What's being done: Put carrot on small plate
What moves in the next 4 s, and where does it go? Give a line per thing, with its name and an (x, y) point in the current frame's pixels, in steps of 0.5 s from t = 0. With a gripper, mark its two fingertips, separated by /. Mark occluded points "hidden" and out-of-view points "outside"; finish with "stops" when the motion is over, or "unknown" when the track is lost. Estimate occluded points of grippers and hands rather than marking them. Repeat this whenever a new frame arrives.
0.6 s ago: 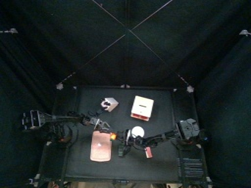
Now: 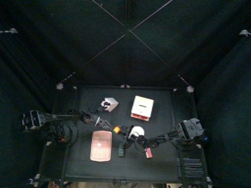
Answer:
orange toy carrot: (116, 130) (123, 129) (130, 128) (135, 128) (138, 130) (137, 131) (136, 131) stops
robot's left gripper: (112, 128)/(112, 128) (112, 127)/(112, 128) (110, 126)/(107, 131) (104, 130)/(100, 138) (101, 131)/(96, 139) (102, 129)/(98, 138) stops
robot's right gripper: (117, 133)/(119, 128) (120, 134)/(123, 127) (128, 132)/(132, 126) (134, 131)/(138, 126) (136, 134)/(140, 130) (135, 134)/(139, 130) (134, 135)/(139, 130) (133, 132)/(139, 128) (134, 127)/(141, 124)

